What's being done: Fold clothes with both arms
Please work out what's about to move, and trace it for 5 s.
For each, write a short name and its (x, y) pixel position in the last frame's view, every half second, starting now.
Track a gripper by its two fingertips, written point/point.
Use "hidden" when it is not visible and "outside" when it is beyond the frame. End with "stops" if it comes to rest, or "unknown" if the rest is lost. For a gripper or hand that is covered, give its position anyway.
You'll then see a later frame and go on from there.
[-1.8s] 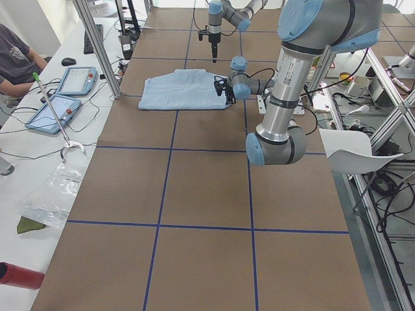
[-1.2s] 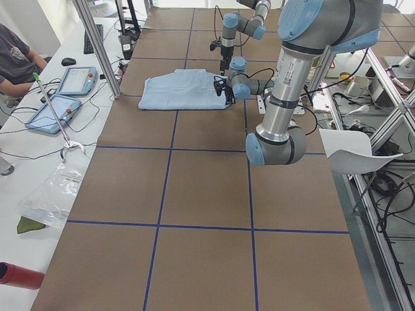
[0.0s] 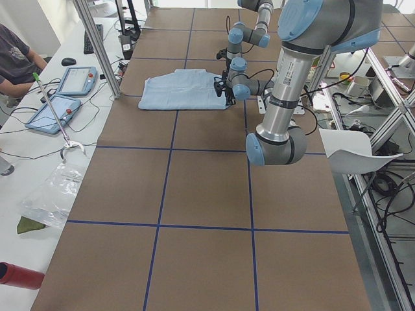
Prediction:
robot's left gripper: (227, 105)/(227, 105) (227, 105)/(227, 105) (227, 105)/(227, 105) (227, 105)/(227, 105) (227, 105)/(227, 105) (227, 105)/(227, 105) (227, 105)/(227, 105) (227, 106)/(227, 105) (227, 104)/(227, 104) (229, 103)/(229, 103) (233, 96)/(233, 96)
robot's right gripper: (226, 84)/(234, 78) (227, 84)/(233, 79) (227, 84)/(233, 79) (228, 84)/(233, 81) (228, 84)/(232, 81) (228, 84)/(233, 81) (230, 84)/(231, 82) (231, 83)/(231, 83) (230, 81)/(231, 81) (232, 78)/(232, 78) (235, 75)/(235, 75)

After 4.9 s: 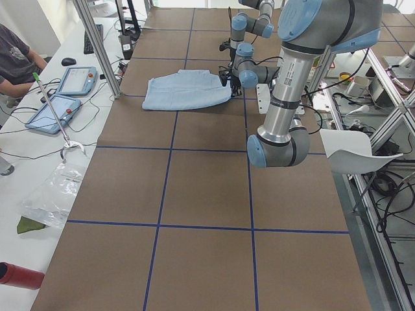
light blue shirt: (187, 91) (201, 91) (210, 91) (210, 92) (210, 93) (207, 93) (204, 93) (202, 93) stops
robot's left gripper: (233, 97)/(233, 96) (242, 93)/(242, 93) (259, 87)/(259, 87) (261, 87)/(261, 87) (235, 92)/(235, 91) (214, 95)/(214, 95) (197, 95)/(197, 95) (186, 100)/(186, 100) (184, 103)/(184, 103) (181, 104)/(181, 104) (178, 109)/(177, 101)
robot's right gripper: (234, 76)/(234, 76) (244, 70)/(244, 70) (257, 62)/(257, 62) (253, 63)/(253, 63) (228, 66)/(228, 66) (203, 71)/(203, 71) (190, 74)/(190, 74) (186, 79)/(186, 78) (184, 81)/(184, 81) (180, 81)/(183, 79) (175, 79)/(183, 73)

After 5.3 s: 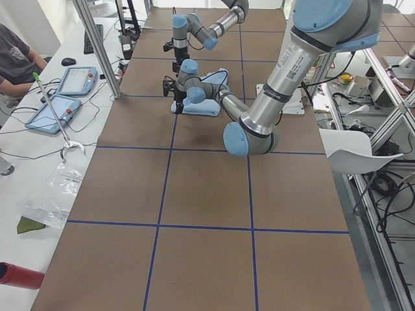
robot's left gripper: (177, 114)/(176, 101) (176, 119)/(176, 107) (176, 120)/(176, 108) (176, 121)/(176, 108) (176, 121)/(176, 108) (176, 121)/(176, 108) (176, 121)/(176, 108) (176, 121)/(176, 108) (174, 121)/(174, 108) (171, 121)/(171, 108) (169, 121)/(169, 108)
robot's right gripper: (179, 78)/(186, 72) (190, 82)/(193, 75) (195, 85)/(195, 78) (197, 86)/(196, 81) (197, 86)/(196, 82) (196, 85)/(196, 84) (190, 80)/(190, 80) (187, 78)/(187, 78) (185, 81)/(185, 75) (189, 86)/(189, 78) (185, 92)/(184, 84)

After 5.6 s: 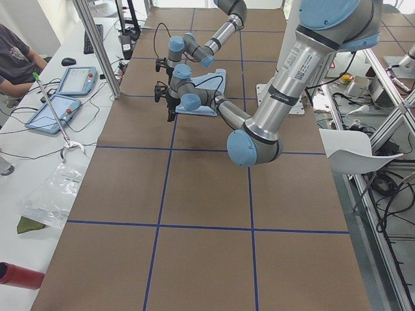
robot's left gripper: (169, 121)/(169, 108) (167, 120)/(167, 107) (156, 134)/(161, 120) (151, 179)/(159, 160) (165, 209)/(170, 187) (167, 227)/(171, 205) (173, 221)/(176, 199) (184, 228)/(188, 206) (185, 235)/(189, 212) stops
robot's right gripper: (170, 93)/(171, 84) (162, 79)/(163, 71) (164, 49)/(164, 41) (175, 24)/(174, 18) (188, 15)/(187, 10) (192, 15)/(191, 9) (198, 16)/(198, 11) (201, 15)/(201, 11) (204, 12)/(205, 8) (207, 9)/(208, 5) (206, 2)/outside

